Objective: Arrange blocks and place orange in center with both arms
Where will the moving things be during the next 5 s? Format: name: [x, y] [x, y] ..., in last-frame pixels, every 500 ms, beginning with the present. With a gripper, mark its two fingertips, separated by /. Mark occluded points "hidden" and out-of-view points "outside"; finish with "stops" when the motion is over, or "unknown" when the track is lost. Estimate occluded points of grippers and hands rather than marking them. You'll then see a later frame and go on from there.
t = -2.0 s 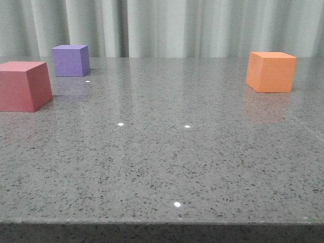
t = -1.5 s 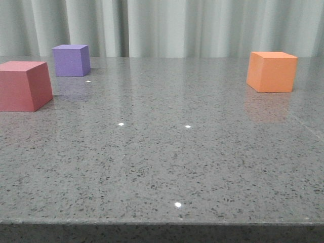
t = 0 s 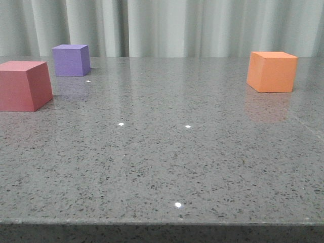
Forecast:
orange block: [272, 71] [272, 71] [272, 71] [272, 71] [272, 71] [240, 47] [180, 50] [162, 67] [160, 71] stops
right gripper: outside outside [283, 27]/[318, 27] [260, 48]/[304, 48] [257, 69]/[298, 64] [224, 46]/[264, 41] [163, 48]/[200, 49] [142, 64]/[182, 68] [138, 65]/[185, 71] outside outside

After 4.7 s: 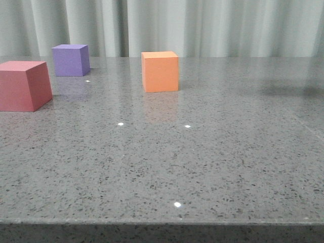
left gripper: outside outside outside outside outside outside outside outside outside [80, 15]/[126, 23] [132, 46]/[182, 46]

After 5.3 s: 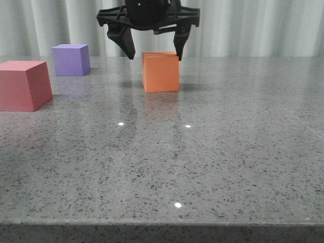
orange block: [160, 71] [158, 69] [135, 51] [71, 9] [44, 26] [43, 50] [46, 64] [46, 70] stops
left gripper: [132, 59]/[180, 61] [139, 60]/[176, 62] [131, 49]/[167, 52] outside [24, 19]/[57, 22] [27, 38]/[59, 42] [30, 51]/[62, 55] [28, 58]/[67, 61] outside outside outside

